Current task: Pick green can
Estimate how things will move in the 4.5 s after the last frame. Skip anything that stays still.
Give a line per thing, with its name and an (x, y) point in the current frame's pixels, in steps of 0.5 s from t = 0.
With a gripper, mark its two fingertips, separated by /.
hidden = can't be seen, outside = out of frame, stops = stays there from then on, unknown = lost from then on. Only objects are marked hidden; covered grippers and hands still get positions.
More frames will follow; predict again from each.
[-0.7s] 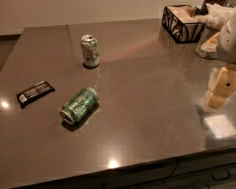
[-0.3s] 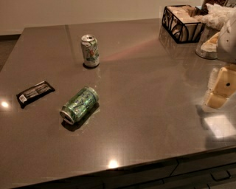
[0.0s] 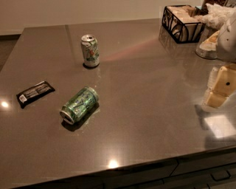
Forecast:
green soda can: (79, 106) (79, 106) (79, 106) (79, 106) (79, 106) (79, 106) (79, 106) (80, 105) (81, 104) (82, 101)
robot gripper: (206, 109)/(200, 48) (182, 106)/(166, 48) (161, 108)/(139, 54) (142, 111)/(116, 62) (123, 114)/(93, 69) (110, 119)/(81, 78) (98, 124)/(69, 87) (89, 125)/(63, 94) (85, 120)/(68, 97) (84, 114)/(72, 97)

